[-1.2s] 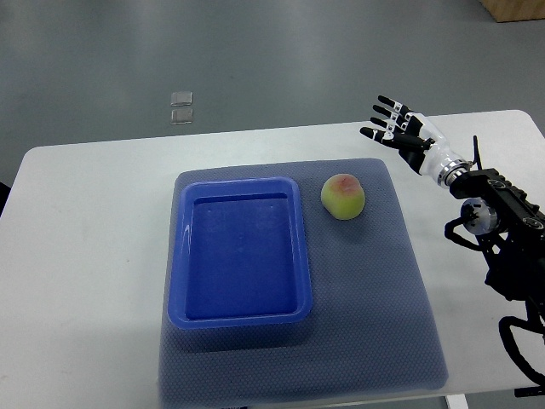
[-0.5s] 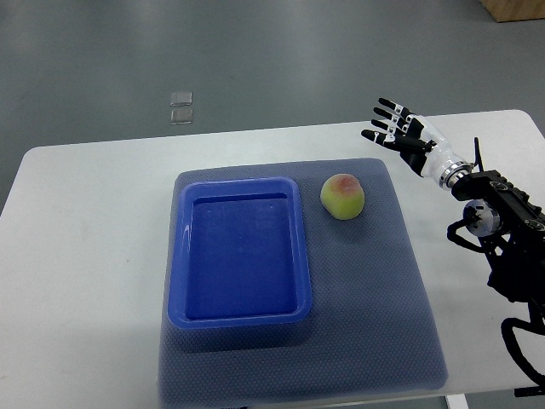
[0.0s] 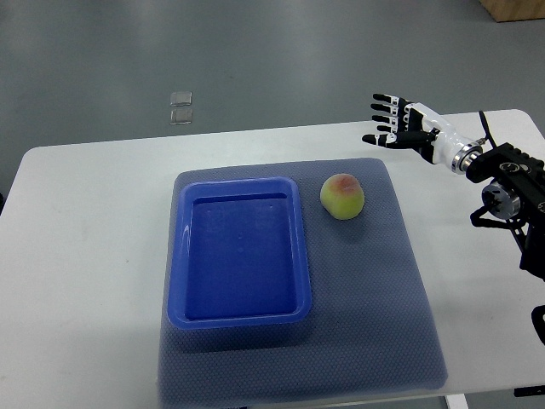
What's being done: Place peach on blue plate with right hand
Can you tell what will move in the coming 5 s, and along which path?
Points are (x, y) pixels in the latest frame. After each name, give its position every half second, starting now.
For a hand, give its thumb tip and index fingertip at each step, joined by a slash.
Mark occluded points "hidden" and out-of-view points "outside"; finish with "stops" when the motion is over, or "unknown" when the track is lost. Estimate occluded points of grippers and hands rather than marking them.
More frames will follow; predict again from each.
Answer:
yellow-red peach: (342, 197) (342, 197) (342, 197) (342, 197) (343, 199) (339, 190) (253, 185) (237, 212) (240, 239) stops
black and white robot hand: (364, 138)/(374, 96) (339, 157)/(319, 103) (346, 181)/(317, 133) (352, 205)/(314, 164) (358, 220)/(318, 187) (349, 209)/(316, 180) (266, 206)/(227, 175) (256, 226)/(210, 192) (263, 241)/(211, 204) (272, 158)/(251, 103) (322, 107)/(339, 70)

